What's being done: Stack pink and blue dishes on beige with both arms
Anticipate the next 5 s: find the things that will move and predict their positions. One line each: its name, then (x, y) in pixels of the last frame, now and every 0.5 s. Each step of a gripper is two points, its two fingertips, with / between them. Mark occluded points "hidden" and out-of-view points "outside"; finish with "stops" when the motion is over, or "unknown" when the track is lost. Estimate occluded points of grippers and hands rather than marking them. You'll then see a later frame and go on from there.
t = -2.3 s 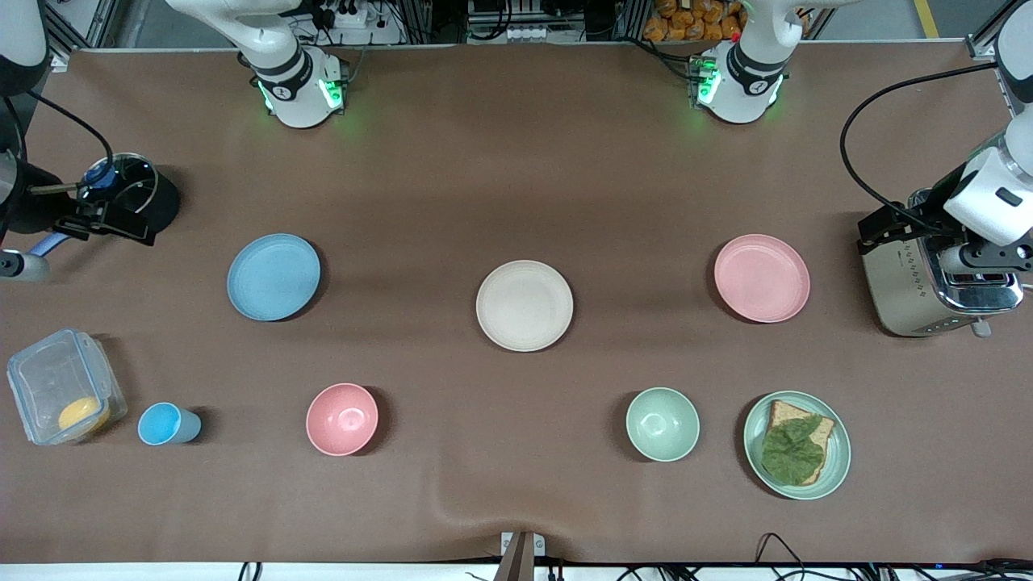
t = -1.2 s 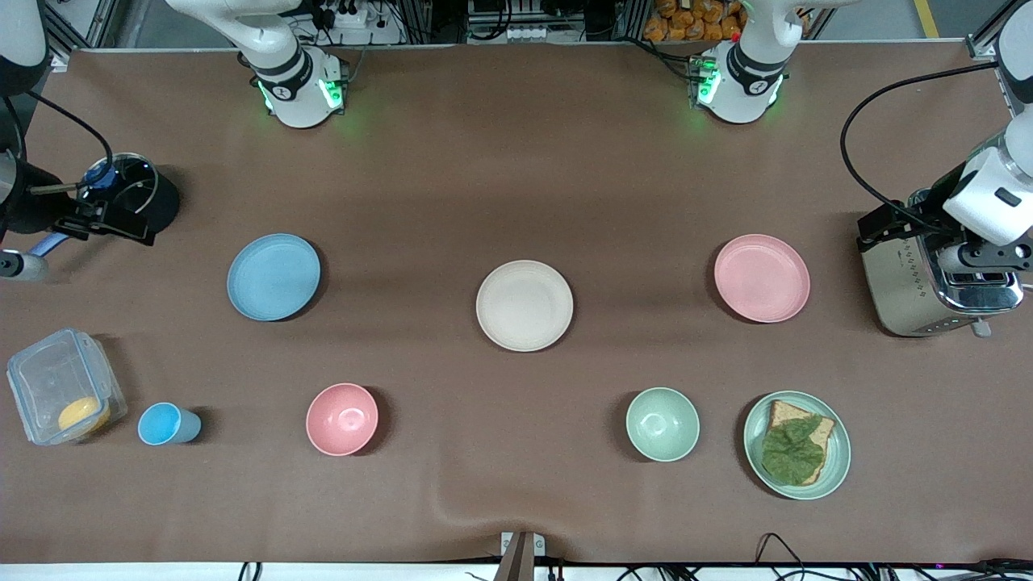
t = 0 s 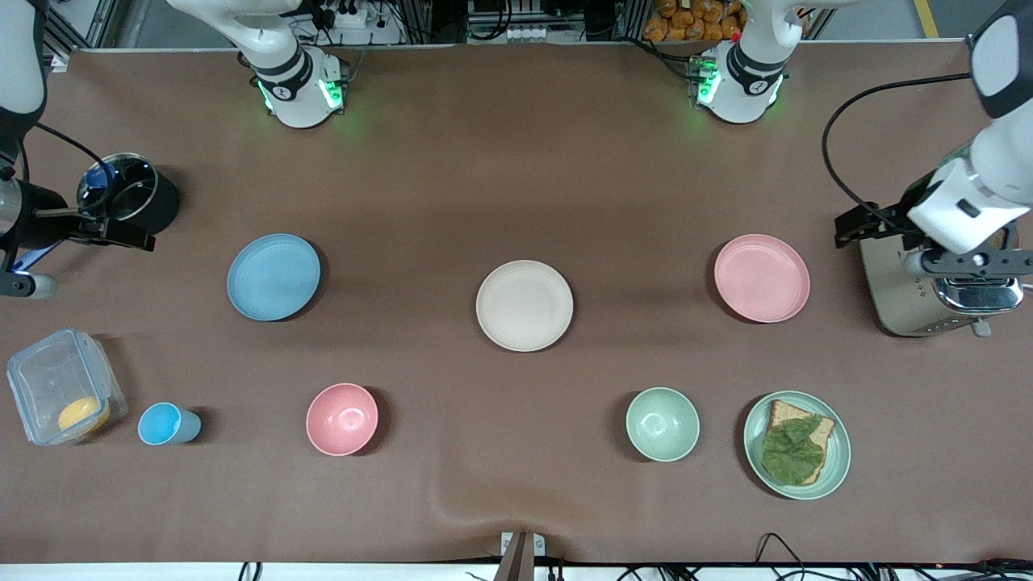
blue plate: (274, 276) (274, 276) (274, 276) (274, 276) (274, 276) (276, 276) (278, 279) (267, 285) (263, 289) (282, 291) (322, 287)
pink plate: (762, 278) (762, 278) (762, 278) (762, 278) (762, 278) (760, 277) (751, 276) (721, 286) (636, 293) (564, 299) (545, 301)
robot's left gripper: (841, 243)/(902, 244) (782, 280)/(834, 283) (796, 283)/(837, 287) (791, 280)/(826, 283) (783, 276)/(811, 280) (783, 273)/(807, 277) (794, 276)/(795, 276) (790, 293)/(792, 293) (679, 290)/(680, 290) (598, 298)/(600, 298) (562, 299)/(568, 300)
robot's right gripper: (95, 238)/(152, 244) (84, 252)/(129, 251) (145, 269)/(179, 266) (183, 278)/(210, 274) (209, 283)/(234, 279) (226, 287)/(244, 284) (238, 287)/(239, 286) (228, 291)/(228, 290) (224, 293)/(225, 293) (230, 299)/(230, 299) (262, 302)/(263, 302)

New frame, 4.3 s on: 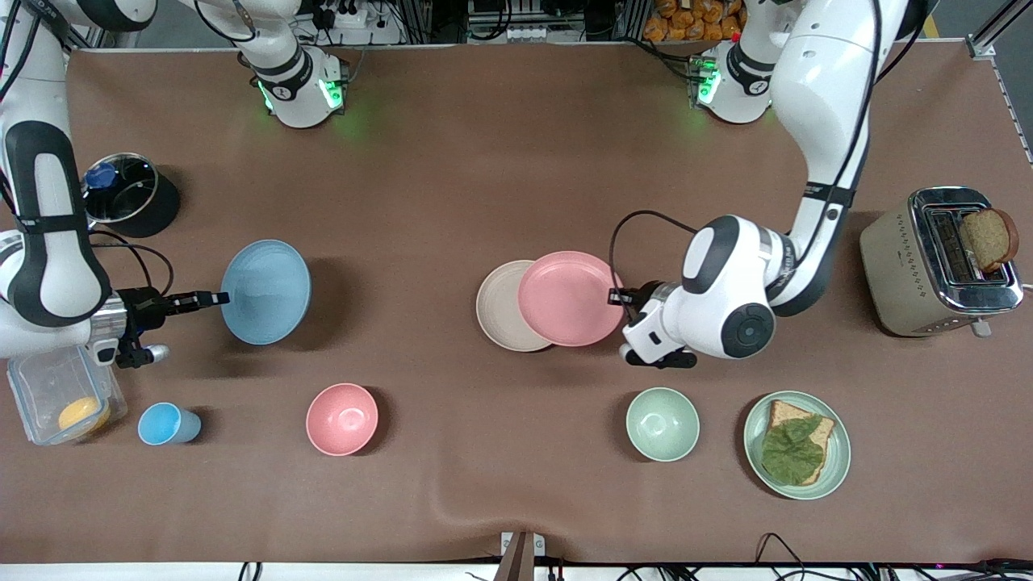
blue plate: (265, 292) (304, 289) (344, 285) (386, 281) (434, 280) (481, 289) (508, 296) (517, 298) stops
pink plate: (571, 299) (553, 300) (535, 302) (521, 303) (521, 303) (521, 303) (521, 303) (521, 303) (521, 303) hidden hidden
robot's left gripper: (620, 292)/(621, 292) (573, 302)/(575, 302) (567, 312)/(590, 317) (661, 354)/(710, 367) (751, 372)/(806, 380) (792, 328)/(855, 335) (832, 294)/(894, 299) (829, 289)/(890, 295) (815, 273)/(873, 277) stops
robot's right gripper: (226, 297)/(227, 297) (249, 301)/(250, 301) (289, 299)/(290, 299) (343, 291)/(344, 290) (389, 297)/(391, 296) (437, 307)/(438, 307) (464, 312)/(465, 312) (474, 313)/(475, 312) (472, 314)/(478, 312) (456, 326)/(489, 312) (353, 323)/(391, 314)

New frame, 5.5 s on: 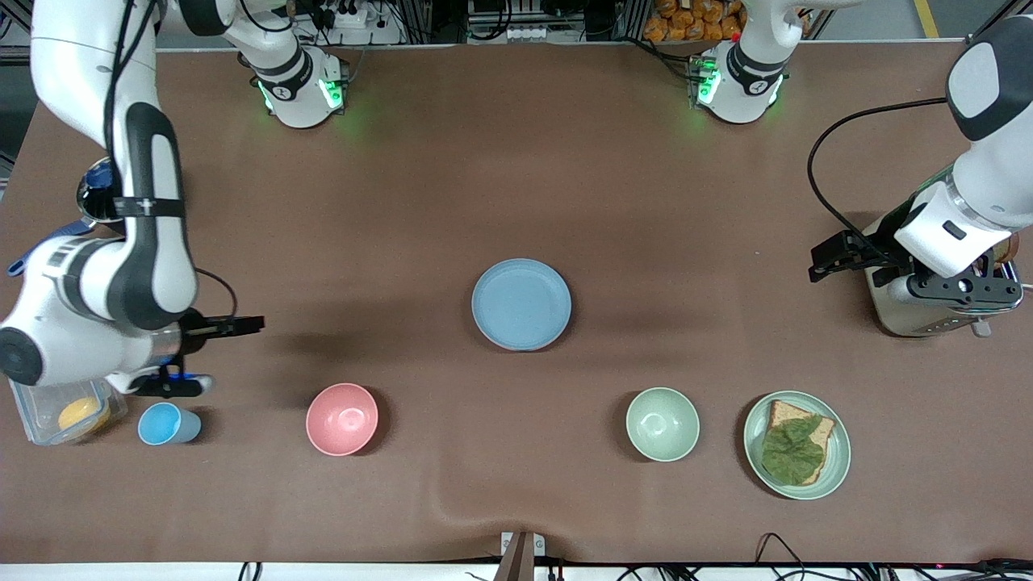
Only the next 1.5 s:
robot's right gripper: (220, 322)/(262, 321) (114, 313)/(164, 309) (77, 244)/(132, 239) (78, 202)/(139, 205)

